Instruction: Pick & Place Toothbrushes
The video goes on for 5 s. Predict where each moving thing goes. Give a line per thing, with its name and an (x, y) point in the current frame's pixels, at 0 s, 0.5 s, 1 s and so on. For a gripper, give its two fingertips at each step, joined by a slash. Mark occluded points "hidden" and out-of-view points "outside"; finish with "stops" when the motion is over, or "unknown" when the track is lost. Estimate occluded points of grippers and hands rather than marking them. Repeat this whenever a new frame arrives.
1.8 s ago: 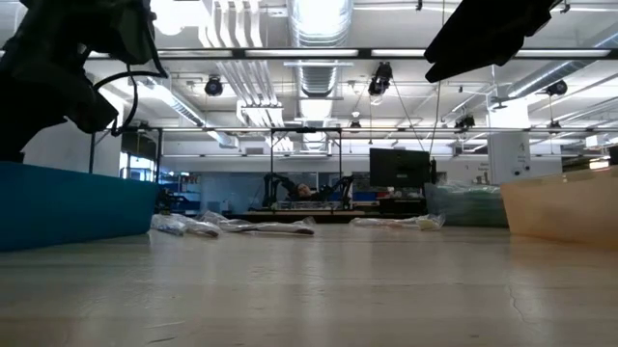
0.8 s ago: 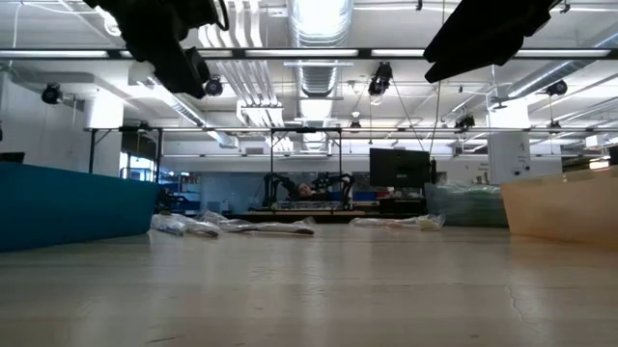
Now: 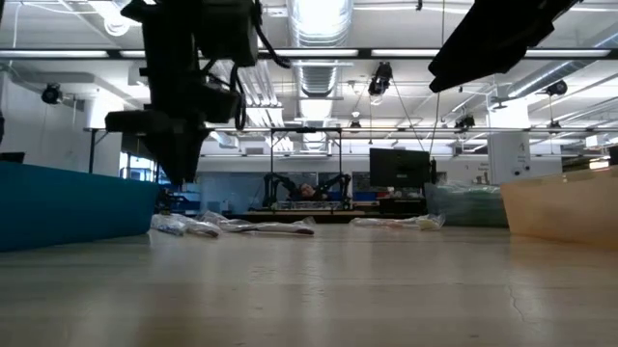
plastic-wrapped green toothbrush: (167, 225) (167, 225) (167, 226) (165, 226) (166, 221) (176, 195) (206, 160) (236, 124) (290, 89) (331, 62) (348, 56)
robot's left gripper: (188, 177)/(178, 182) (182, 209)/(169, 214) (178, 226)/(164, 232) (174, 229)/(167, 231) (175, 227)/(172, 228) (186, 195)/(183, 195) (213, 153)/(210, 154) (235, 123)/(232, 124) (290, 87)/(286, 90) (328, 67)/(324, 71) (353, 69)/(349, 72)
robot's right gripper: (431, 73)/(432, 90) (434, 84)/(435, 100) (434, 85)/(435, 99) (434, 85)/(435, 100) (434, 84)/(435, 100) (435, 85)/(435, 99) (435, 83)/(436, 99) (433, 81)/(436, 100) (426, 74)/(430, 93) (395, 44)/(407, 75) (355, 38)/(377, 77)

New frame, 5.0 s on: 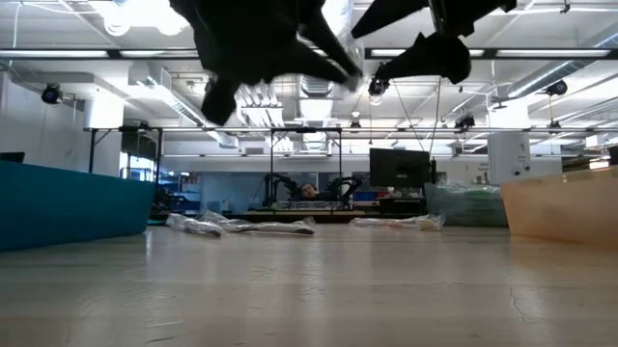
plastic-wrapped green toothbrush: (348, 56) (362, 60) (371, 62) (377, 70) (383, 73) (387, 77) (389, 84) (403, 96) (432, 110) (457, 113) (475, 137)
robot's left gripper: (353, 69)/(349, 72) (368, 71)/(365, 74) (377, 63)/(374, 67) (380, 61)/(375, 67) (391, 47)/(375, 73) outside/(402, 1) outside (266, 12)/outside (260, 11)/outside stops
robot's right gripper: (355, 38)/(377, 77) (353, 47)/(372, 79) (355, 52)/(370, 76) (358, 59)/(362, 66) (366, 72)/(367, 74) (368, 74)/(369, 75) (371, 76)/(372, 78) (379, 100)/(380, 101) (428, 109)/(429, 109) (445, 113)/(446, 113) (469, 141)/(470, 141)

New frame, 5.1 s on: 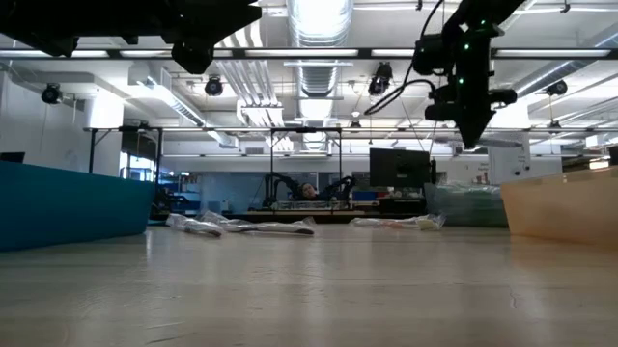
plastic-wrapped green toothbrush: (478, 143) (481, 165) (479, 181) (478, 189) (476, 190) stops
robot's left gripper: (261, 12)/outside (261, 12)/outside (261, 12)/outside (261, 12)/outside (261, 12)/outside (261, 14)/outside (260, 40)/(257, 28) (251, 100)/(253, 96) (222, 157)/(223, 159) (212, 175)/(202, 180) (209, 208)/(195, 215)
robot's right gripper: (470, 147)/(471, 147) (474, 171)/(475, 170) (479, 188)/(480, 188) (480, 194)/(483, 192) (473, 193)/(483, 188) (467, 179)/(479, 174) (456, 149)/(463, 147) (432, 124)/(436, 123) (407, 106)/(410, 107) stops

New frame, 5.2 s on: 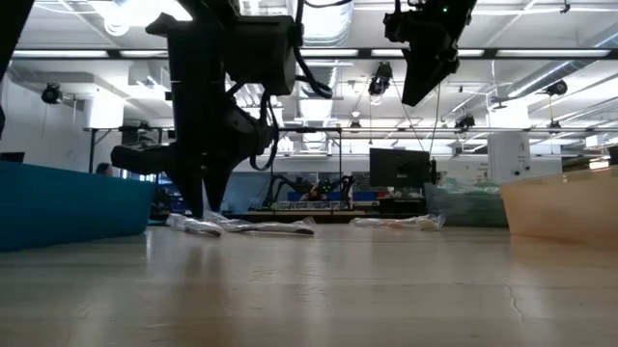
plastic-wrapped pink toothbrush: (194, 226) (194, 226) (191, 226) (188, 226) (222, 191) (269, 142) (287, 119) (324, 84) (370, 28) (382, 20) (386, 19)
robot's left gripper: (213, 208)/(199, 214) (212, 212)/(198, 217) (204, 228)/(190, 233) (201, 232)/(198, 233) (201, 204)/(198, 205) (279, 140)/(276, 143) (301, 92)/(299, 95) (312, 87)/(310, 90) (369, 19)/(368, 23) (375, 28)/(373, 32) (385, 20)/(383, 24)
robot's right gripper: (405, 104)/(411, 106) (406, 104)/(410, 106) (406, 104)/(410, 106) (406, 104)/(411, 106) (406, 104)/(410, 106) (406, 104)/(410, 106) (387, 84)/(391, 93) (350, 24)/(352, 48) (354, 27)/(357, 51) (353, 21)/(357, 46) (350, 12)/(353, 40)

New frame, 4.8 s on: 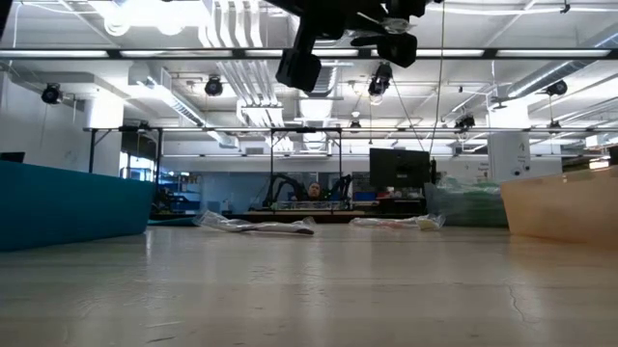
plastic-wrapped pink toothbrush: (384, 22) (388, 13) (393, 38) (398, 41) (406, 46) (446, 56) (491, 56) (537, 52) (578, 57) (599, 101) (608, 145)
robot's left gripper: (382, 24)/(380, 29) (386, 14)/(385, 18) (387, 13)/(386, 18) (399, 20)/(400, 23) (434, 30)/(435, 30) (357, 6)/(356, 4) outside outside outside outside outside
robot's right gripper: (352, 12)/(354, 42) (351, 20)/(353, 34) (357, 31)/(357, 33) (364, 37)/(364, 40) (370, 42)/(370, 44) (408, 62)/(409, 64) (480, 71)/(481, 72) (538, 51)/(539, 53) (582, 63)/(584, 63) outside outside

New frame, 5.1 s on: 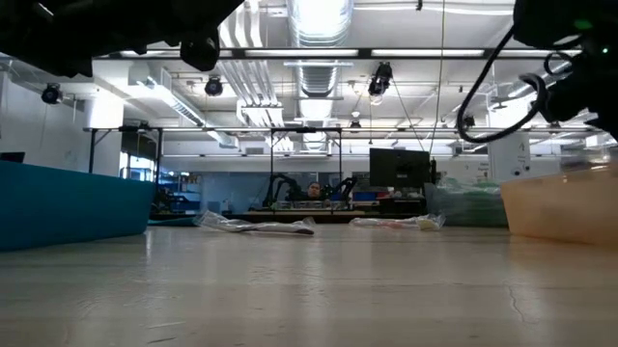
plastic-wrapped pink toothbrush: (610, 154) (608, 166) (606, 173) hidden hidden hidden hidden hidden hidden hidden hidden
robot's left gripper: outside outside outside outside outside outside (250, 4)/(248, 1) stops
robot's right gripper: outside outside outside outside (610, 165)/outside (516, 127)/(530, 134) (439, 95)/(449, 97) (407, 115)/(415, 117) (406, 177)/(419, 175) (414, 228)/(426, 224) (395, 211)/(408, 209)

